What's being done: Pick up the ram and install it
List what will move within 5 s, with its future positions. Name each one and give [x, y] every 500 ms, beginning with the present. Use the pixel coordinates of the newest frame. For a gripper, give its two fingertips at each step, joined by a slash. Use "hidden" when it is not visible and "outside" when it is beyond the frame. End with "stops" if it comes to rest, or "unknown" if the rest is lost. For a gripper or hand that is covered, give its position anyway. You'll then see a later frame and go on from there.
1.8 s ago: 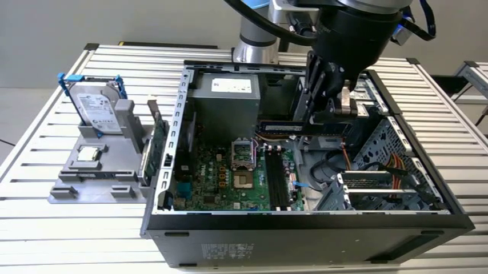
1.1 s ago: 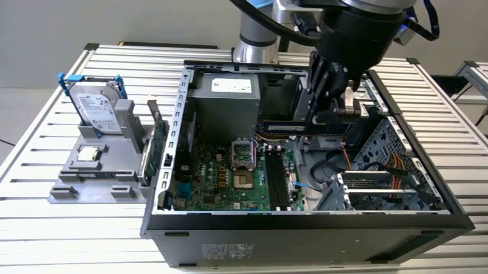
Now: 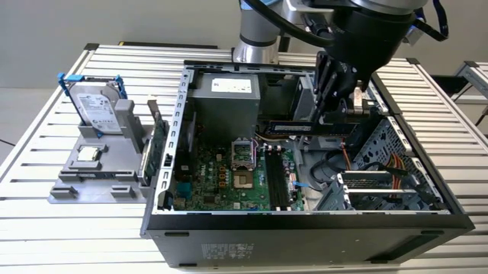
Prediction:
RAM stick: [314, 128] [317, 128] [319, 128] [322, 128] [323, 128] [323, 128] [322, 127] [321, 125] [320, 122] [319, 120] [318, 117]
gripper: [316, 129]/[316, 129] [319, 129]/[319, 129] [321, 129]/[321, 129] [324, 129]/[324, 129] [325, 129]/[325, 129] [325, 129]/[325, 129] [325, 128]/[325, 128] [324, 126]/[324, 126] [323, 124]/[323, 124] [322, 121]/[322, 121] [321, 119]/[321, 119]

